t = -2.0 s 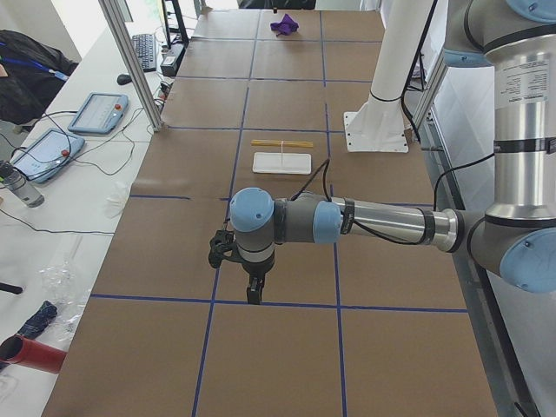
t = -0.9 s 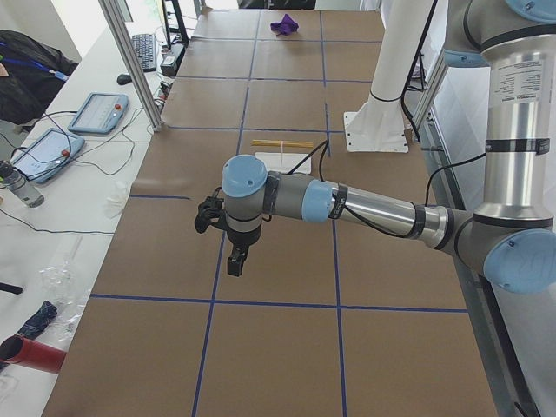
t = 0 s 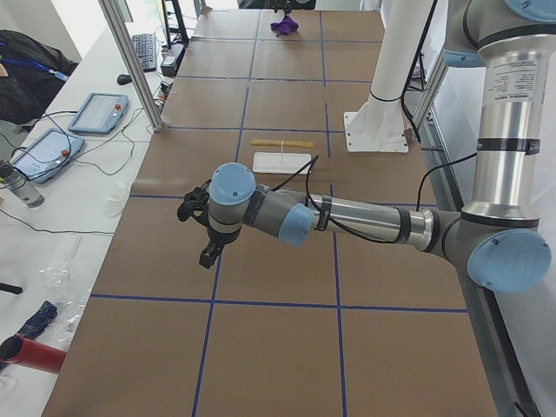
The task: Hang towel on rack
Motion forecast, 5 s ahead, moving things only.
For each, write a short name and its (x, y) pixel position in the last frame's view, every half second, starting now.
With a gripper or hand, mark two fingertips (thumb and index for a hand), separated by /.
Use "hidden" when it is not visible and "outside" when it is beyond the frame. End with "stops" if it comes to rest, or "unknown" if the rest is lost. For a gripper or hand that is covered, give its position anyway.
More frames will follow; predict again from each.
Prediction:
purple towel: (284, 26) (284, 26) (284, 26) (279, 27) (268, 29) (258, 33) (252, 52) (257, 72) (261, 84) (265, 91) (268, 98)
person's hand: outside outside outside outside outside (37, 54)/(42, 56) (17, 52)/(23, 53) (9, 52)/(13, 54) (5, 53)/(9, 56) stops
robot's left gripper: (210, 262)/(228, 236) (210, 262)/(228, 236) (210, 262)/(228, 237) (210, 261)/(228, 236) (213, 256)/(232, 230) (213, 231)/(232, 206) (218, 180)/(227, 155) (234, 134)/(234, 110) (253, 117)/(247, 96) (256, 115)/(246, 97) (261, 109)/(250, 91)
robot's right gripper: (286, 19)/(277, 13) (289, 19)/(281, 14) (289, 18)/(283, 14) (286, 17)/(285, 16) (276, 14)/(276, 14) (260, 20)/(260, 19) (255, 38)/(254, 38) (257, 62)/(257, 62) (268, 78)/(267, 78) (273, 83)/(273, 83) (273, 83)/(273, 83)

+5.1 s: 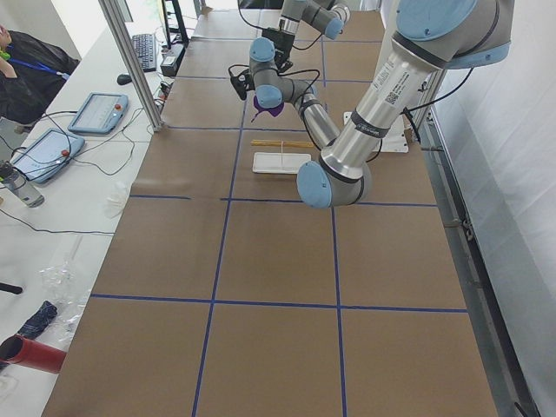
purple towel: (269, 100) (270, 100) (270, 100) (269, 100) (268, 101) (268, 102) (268, 111) (268, 124) (267, 136) (268, 141) (268, 142)
robot's left gripper: (262, 107)/(252, 90) (264, 102)/(255, 90) (263, 100)/(258, 93) (260, 98)/(260, 98) (259, 99)/(259, 99) (259, 99)/(259, 99) (260, 100)/(259, 99) (264, 112)/(264, 112) (268, 138)/(268, 138) (265, 150)/(265, 150) (265, 154)/(263, 148)
robot's right gripper: (273, 83)/(273, 83) (274, 84)/(273, 83) (273, 83)/(273, 83) (274, 83)/(273, 83) (274, 82)/(274, 82) (276, 83)/(275, 83) (282, 79)/(271, 74) (277, 68)/(263, 61) (270, 63)/(257, 56) (264, 59)/(251, 51) (263, 58)/(250, 51)

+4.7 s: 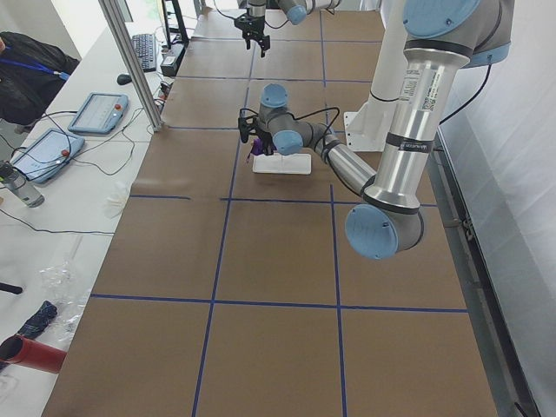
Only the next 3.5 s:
robot's left gripper: (264, 152)/(264, 152) (265, 157)/(263, 142) (265, 159)/(262, 139) (246, 170)/(248, 149) (230, 218)/(243, 197) (226, 278)/(243, 254) (242, 310)/(255, 281) (251, 314)/(260, 283)
robot's right gripper: (263, 58)/(250, 51) (263, 58)/(250, 51) (263, 57)/(250, 50) (261, 42)/(251, 35) (266, 19)/(260, 11) (275, 6)/outside stops

